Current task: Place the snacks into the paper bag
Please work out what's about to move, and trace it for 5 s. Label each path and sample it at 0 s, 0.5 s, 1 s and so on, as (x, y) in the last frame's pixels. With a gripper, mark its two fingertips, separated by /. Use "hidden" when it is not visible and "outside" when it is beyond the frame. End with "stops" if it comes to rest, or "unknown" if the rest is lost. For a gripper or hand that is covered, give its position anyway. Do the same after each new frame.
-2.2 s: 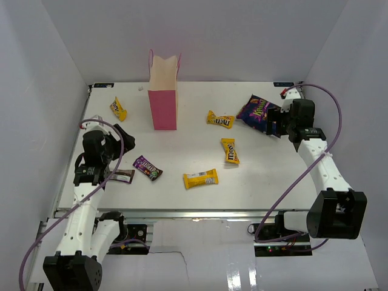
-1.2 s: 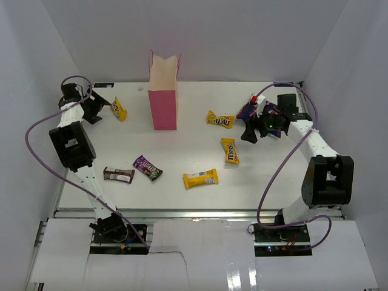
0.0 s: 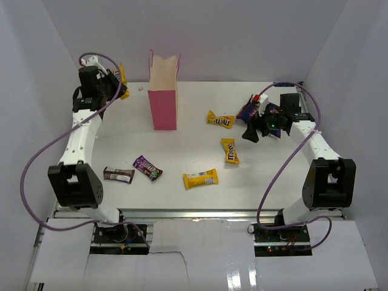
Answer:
yellow M&M's packet: (122, 81) (155, 60) (165, 65) hidden hidden hidden hidden hidden hidden hidden hidden
yellow M&M's packet: (230, 151) (230, 151) (230, 151) (230, 151) (231, 150) (222, 140) (178, 93) (163, 61) hidden hidden hidden
robot's left gripper: (121, 89)/(125, 87) (154, 68)/(159, 67) (159, 73)/(170, 71) (153, 76)/(170, 72) (131, 137)/(148, 130) (145, 159)/(160, 154) (157, 167)/(170, 164) (159, 165)/(172, 163) (164, 162)/(177, 162) (199, 166)/(211, 177) (202, 174)/(209, 185)
robot's right gripper: (243, 136)/(253, 125) (242, 136)/(253, 125) (243, 138)/(253, 126) (226, 146)/(239, 136) (227, 156)/(241, 153) (227, 153)/(230, 152) (176, 96)/(177, 93) (162, 73)/(168, 69) (153, 79)/(168, 64) (226, 137)/(233, 123) (236, 149)/(243, 139)

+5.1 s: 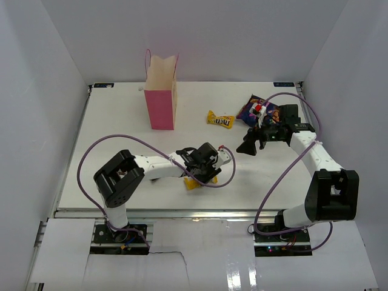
yellow snack bar: (201, 179) (193, 150) (173, 84) (168, 81) hidden hidden hidden hidden hidden hidden hidden
yellow M&M's packet: (220, 120) (220, 120) (220, 120) (220, 120) (220, 120) (220, 120) (221, 120) (194, 109) (160, 85) (151, 65) hidden
robot's left gripper: (202, 175)/(207, 182) (199, 151)/(202, 153) (167, 63)/(170, 63) (162, 64)/(170, 62) (152, 71)/(171, 68) (129, 133)/(146, 127) (135, 156)/(150, 145) (137, 165)/(151, 154) (139, 170)/(152, 158) (139, 170)/(151, 158) (138, 176)/(149, 162)
robot's right gripper: (236, 150)/(243, 139) (237, 150)/(244, 139) (237, 151)/(244, 141) (234, 152)/(242, 142) (221, 116)/(228, 101) (215, 122)/(219, 108) (218, 123)/(220, 119) (205, 114)/(205, 112) (152, 72)/(154, 70) (148, 63)/(155, 60) (149, 74)/(165, 63)

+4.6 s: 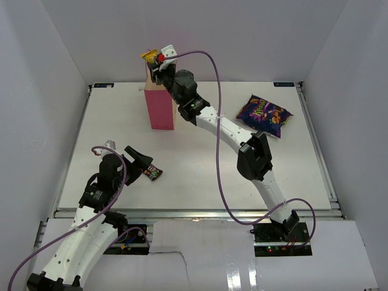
purple M&M's packet: (148, 168) (148, 168) (148, 168) (146, 164) (143, 127) (157, 75) hidden hidden hidden hidden hidden
brown chocolate bar: hidden hidden (119, 175) (119, 175) (119, 175) (119, 175) (119, 175) (119, 175) (119, 175) (117, 169) (116, 127)
robot's left gripper: (139, 170)/(151, 158) (137, 178)/(149, 164) (140, 183)/(152, 169) (145, 172)/(150, 167) (144, 138)/(147, 136) (156, 72)/(160, 71) (153, 73)/(171, 72) (112, 129)/(127, 117) (117, 187)/(122, 168) (119, 176)/(121, 169) (116, 131)/(117, 130)
robot's right gripper: (149, 62)/(157, 59) (149, 78)/(165, 65) (205, 129)/(211, 111) (227, 155)/(233, 140) (230, 154)/(237, 141) (233, 153)/(241, 140) (236, 155)/(244, 144) (237, 156)/(246, 145) (238, 157)/(248, 148) stops

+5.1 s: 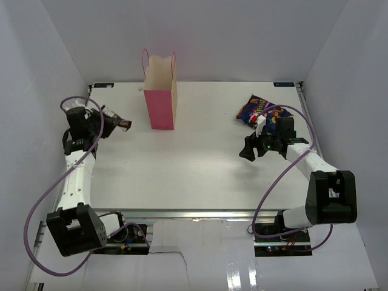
brown chocolate bar: (116, 118) (152, 65) (165, 84) hidden hidden hidden hidden hidden hidden hidden hidden
dark blue chip bag: (264, 115) (264, 115) (264, 115) (264, 115) (264, 116) (264, 119) (257, 135) (249, 151) (248, 153) (228, 140) (209, 128)
robot's left gripper: (119, 121)/(120, 119) (157, 63)/(158, 63) (157, 71)/(169, 70) (144, 72)/(164, 72) (148, 134)/(163, 130) (169, 140)/(180, 134) (202, 140)/(214, 136) (212, 144)/(223, 140) (221, 150)/(231, 143) (230, 150)/(230, 150) (220, 127)/(220, 127)
robot's right gripper: (240, 154)/(249, 146) (241, 152)/(250, 144) (244, 150)/(254, 142) (257, 117)/(269, 105) (267, 123)/(278, 111) (271, 125)/(273, 124) (259, 145)/(259, 145) (253, 159)/(253, 159) (252, 162)/(252, 161) (252, 166)/(253, 160) (257, 142)/(262, 133)

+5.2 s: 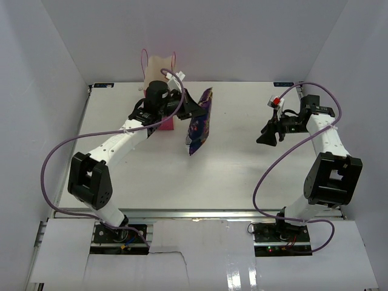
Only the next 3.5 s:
dark blue chip bag: (200, 122) (197, 109) (189, 66) (177, 40) (157, 37) (158, 50) (164, 77) (168, 89)
robot's left gripper: (207, 112)/(207, 112) (206, 103)/(206, 103) (186, 29)/(186, 29) (156, 12)/(156, 12) (144, 11)/(144, 11) (149, 31)/(149, 31) (152, 45)/(154, 38) (137, 58)/(148, 52)
robot's right gripper: (256, 141)/(261, 132) (255, 142)/(260, 134) (255, 144)/(259, 136) (254, 146)/(259, 138) (254, 145)/(259, 137) (254, 148)/(258, 140) (254, 148)/(259, 140) (259, 141)/(270, 132)

